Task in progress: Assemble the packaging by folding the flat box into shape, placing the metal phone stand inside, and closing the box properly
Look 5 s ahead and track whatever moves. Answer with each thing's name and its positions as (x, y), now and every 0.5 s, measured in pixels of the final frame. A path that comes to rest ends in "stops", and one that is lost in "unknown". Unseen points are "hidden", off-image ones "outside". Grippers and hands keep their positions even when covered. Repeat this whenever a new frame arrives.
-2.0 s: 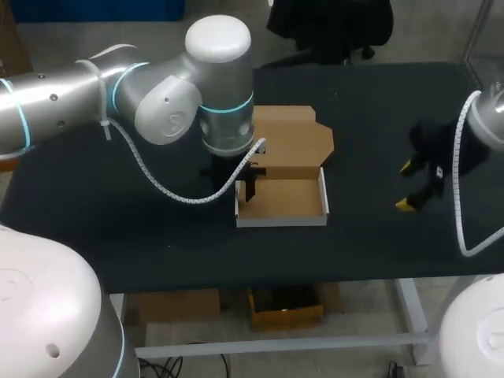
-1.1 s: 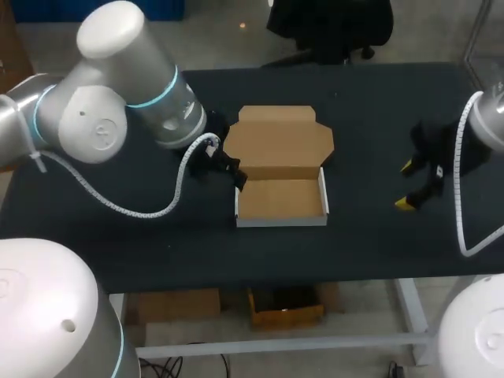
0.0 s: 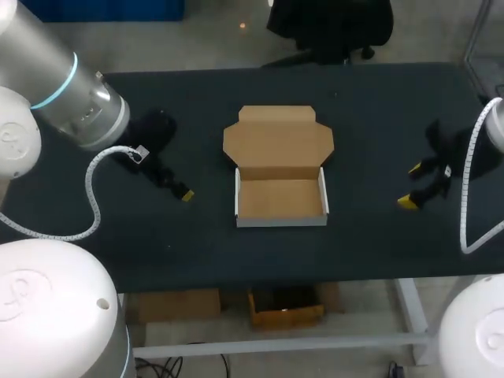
robot's left gripper: (175, 180) (147, 172) (132, 160) (126, 156) (122, 154) (122, 154) (124, 154) (122, 154) (117, 153) (110, 149) (104, 150)
robot's right gripper: (411, 186) (435, 168) (471, 163) (488, 156) (491, 157) (487, 156) (481, 155) stops

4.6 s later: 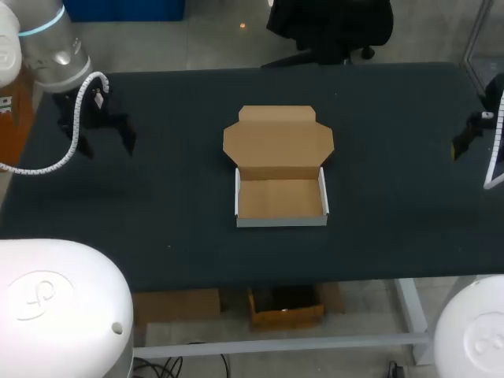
robot's left gripper: (109, 149) (103, 150) (103, 149) (103, 147) (99, 144) (100, 138) (97, 134) (96, 129) (94, 126) stops

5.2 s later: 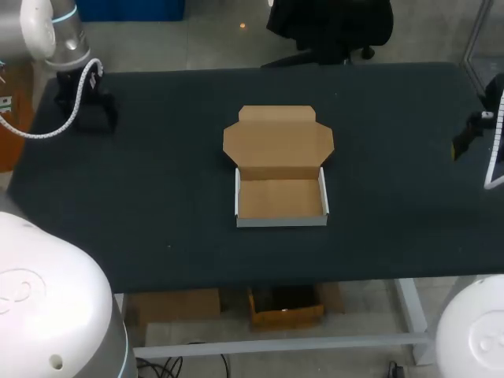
robot's left gripper: (93, 123) (93, 123) (94, 122) (93, 120) (91, 119) (89, 119) (88, 116) (96, 116) stops

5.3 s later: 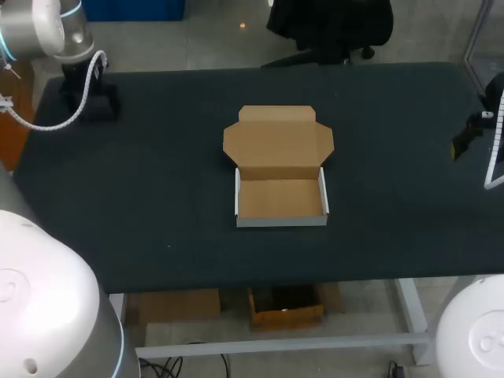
robot's left gripper: (97, 113) (96, 110) (96, 108) (96, 106) stops

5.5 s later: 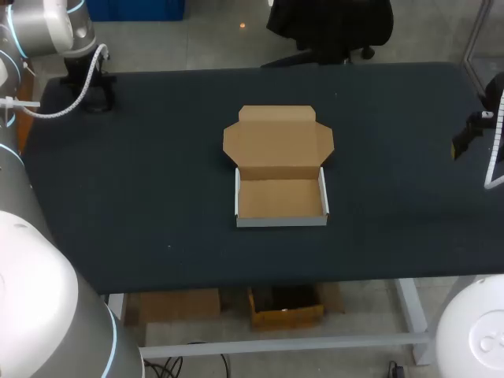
black metal phone stand: (97, 100) (93, 99) (92, 98) (92, 101) (95, 105) (98, 107) (102, 110) (106, 112) (110, 113) (113, 114) (128, 115)
robot's left gripper: (96, 103) (92, 101) (92, 99) (92, 103) (94, 107) (101, 110) (106, 110) (107, 111) (108, 111) (112, 112) (127, 111)
robot's right gripper: (480, 154) (480, 154) (480, 154) (479, 150) (464, 138) (448, 139) (430, 152) (411, 162) (401, 157) (400, 160) (400, 161)

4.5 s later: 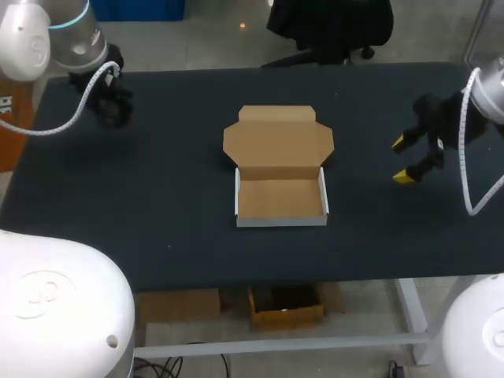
black metal phone stand: (113, 114) (128, 115) (157, 122) (184, 128) (212, 147) (240, 165) (264, 181) (271, 183) (278, 184) (280, 189) (280, 194)
robot's left gripper: (112, 112) (127, 111) (155, 118) (181, 125) (213, 140) (244, 162) (262, 176) (277, 177) (277, 179) (277, 183) (277, 186)

